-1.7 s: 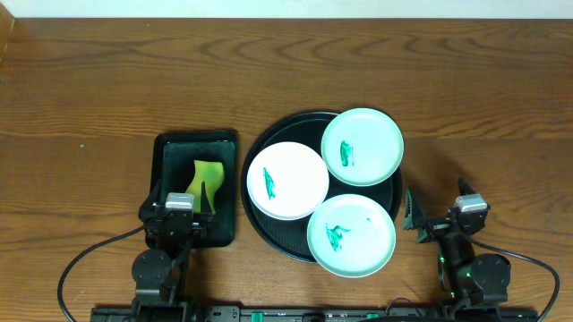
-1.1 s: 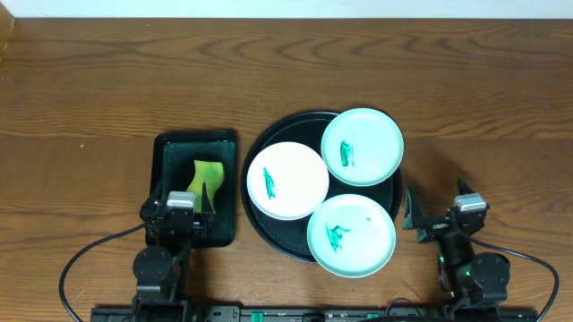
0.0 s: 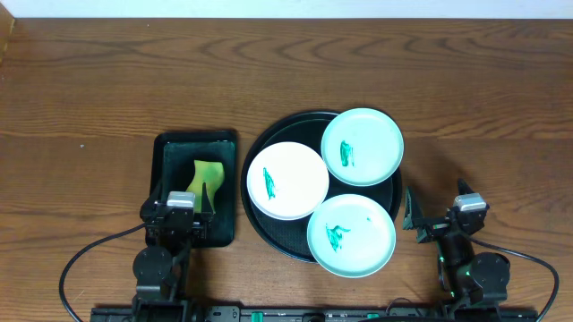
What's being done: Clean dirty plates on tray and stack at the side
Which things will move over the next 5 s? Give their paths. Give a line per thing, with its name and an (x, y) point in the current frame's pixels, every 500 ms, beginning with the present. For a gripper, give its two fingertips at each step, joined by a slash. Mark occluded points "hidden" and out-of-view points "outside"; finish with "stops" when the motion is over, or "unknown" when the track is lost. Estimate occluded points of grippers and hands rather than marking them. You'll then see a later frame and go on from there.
robot's left gripper: (163, 180)/(202, 184) (163, 180)/(202, 184) (163, 180)/(202, 184) (163, 180)/(202, 184) (163, 180)/(202, 184) (167, 182)/(205, 185) (169, 175)/(207, 176) (179, 166)/(214, 165) (191, 170)/(224, 168) stops
robot's right gripper: (408, 187)/(455, 180) (408, 187)/(455, 180) (408, 187)/(455, 180) (408, 187)/(455, 180) (408, 187)/(455, 180) (408, 187)/(455, 180) (408, 187)/(455, 180) (408, 187)/(455, 180) (408, 186)/(456, 180) (391, 196)/(430, 188) (353, 173)/(392, 164)

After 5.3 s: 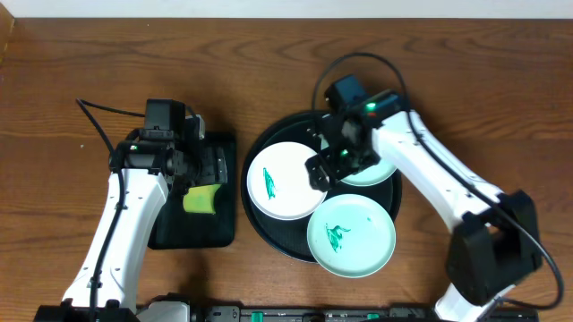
robot's left gripper: (191, 168)/(224, 165) (191, 168)/(224, 165) (192, 170)/(217, 168) (190, 178)/(216, 176) (184, 180)/(212, 177) (194, 185)/(211, 184) (191, 184)/(215, 182) (184, 180)/(219, 177) (181, 171)/(216, 169) (190, 181)/(223, 180) (199, 181)/(216, 181)
robot's right gripper: (313, 185)/(348, 167) (302, 168)/(343, 169) (295, 184)/(337, 181) (299, 188)/(341, 185) (300, 190)/(343, 187) (301, 191)/(344, 188) (301, 191)/(344, 188) (301, 192)/(344, 189) (300, 195)/(343, 191) stops

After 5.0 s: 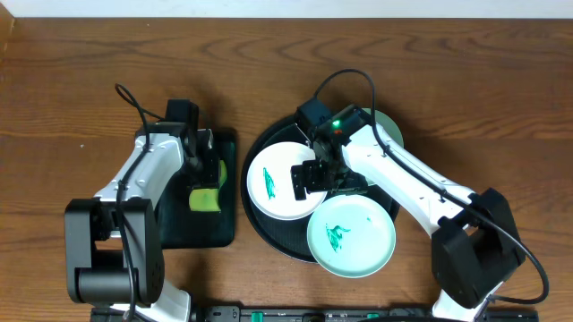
yellow and green sponge: (208, 185) (201, 187) (184, 194) (185, 195) (185, 195) (187, 194) (191, 192) (197, 190) (198, 189) (199, 186) (200, 184)
robot's left gripper: (199, 181)/(216, 181) (199, 183)/(200, 183) (167, 183)/(171, 182) (178, 183)/(202, 177) (199, 185)/(220, 181) (203, 187)/(207, 186) (210, 183)/(211, 183) (192, 184)/(214, 178) (179, 195)/(204, 186) (193, 188)/(206, 182) (199, 182)/(200, 181)

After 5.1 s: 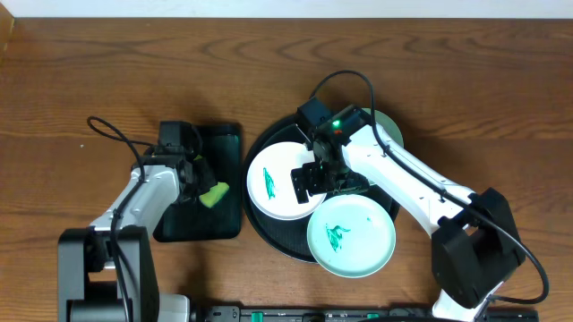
yellow and green sponge: (200, 183) (175, 206) (165, 202) (166, 195) (174, 188) (181, 182) (188, 176) (190, 172) stops
robot's left gripper: (199, 182)/(200, 182) (173, 202)/(174, 202) (152, 198)/(154, 198) (155, 195)/(156, 195) (177, 184)/(181, 184) (176, 181)/(178, 181) (177, 180)/(179, 180) (198, 183)/(200, 183) (177, 166)/(178, 167) (176, 175)/(177, 176) (185, 168)/(196, 181)

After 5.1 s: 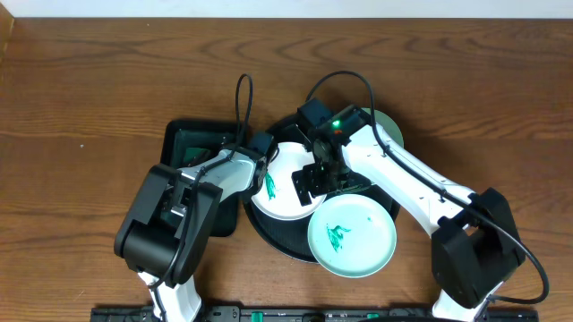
yellow and green sponge: (194, 171) (197, 172) (201, 174) stops
robot's left gripper: (184, 167)/(198, 182) (182, 165)/(199, 184) (184, 161)/(207, 179) (197, 158)/(227, 173) (213, 174)/(236, 177) (206, 169)/(229, 167) (184, 169)/(200, 163) (192, 174)/(210, 167) (198, 170)/(211, 166) (204, 167)/(206, 166) (201, 168)/(205, 167)
robot's right gripper: (304, 202)/(346, 191) (326, 194)/(369, 182) (338, 189)/(381, 175) (341, 192)/(384, 177) (343, 192)/(386, 178) (340, 192)/(383, 180) (336, 195)/(379, 183) (335, 195)/(378, 183) stops

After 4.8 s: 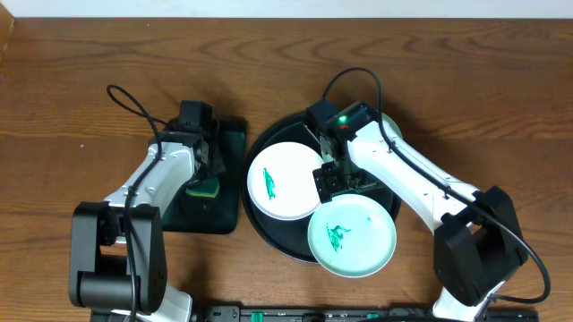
robot's left gripper: (202, 167)/(204, 167) (197, 173)/(212, 168) (189, 174)/(216, 167) (188, 172)/(216, 165) (193, 167)/(215, 163) (196, 170)/(215, 166) (196, 169)/(217, 165) (198, 165)/(215, 162) (198, 166)/(215, 163) (192, 168)/(208, 164) (198, 168)/(214, 164)

